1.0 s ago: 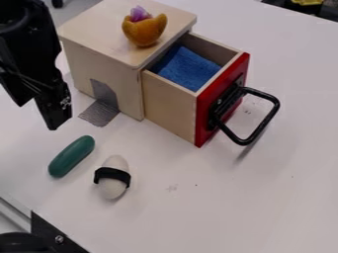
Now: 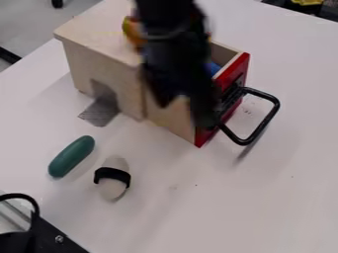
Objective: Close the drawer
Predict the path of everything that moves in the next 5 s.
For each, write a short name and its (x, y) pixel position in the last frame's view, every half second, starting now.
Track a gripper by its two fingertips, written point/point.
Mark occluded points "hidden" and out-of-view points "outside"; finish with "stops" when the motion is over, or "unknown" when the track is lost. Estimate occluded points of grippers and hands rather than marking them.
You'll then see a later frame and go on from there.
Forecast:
wooden drawer with red front: (196, 88) (196, 88) (196, 88) (196, 88) (196, 88) (197, 88) (197, 89) (195, 89) (177, 81) (143, 63) (143, 63)
black robot gripper: (163, 107)/(205, 129) (233, 96)/(274, 121) (266, 105)/(302, 129) (261, 116)/(294, 141) (258, 123)/(289, 149) (257, 124)/(285, 147) (257, 132)/(271, 143) (254, 135)/(264, 142) (233, 124)/(242, 131) (196, 100)/(205, 105) (201, 95)/(213, 102)

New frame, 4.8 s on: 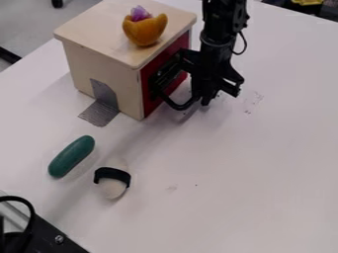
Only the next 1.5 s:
black robot gripper: (196, 100)/(205, 105) (209, 87)/(226, 97) (222, 74)/(247, 89) (236, 62)/(269, 82)

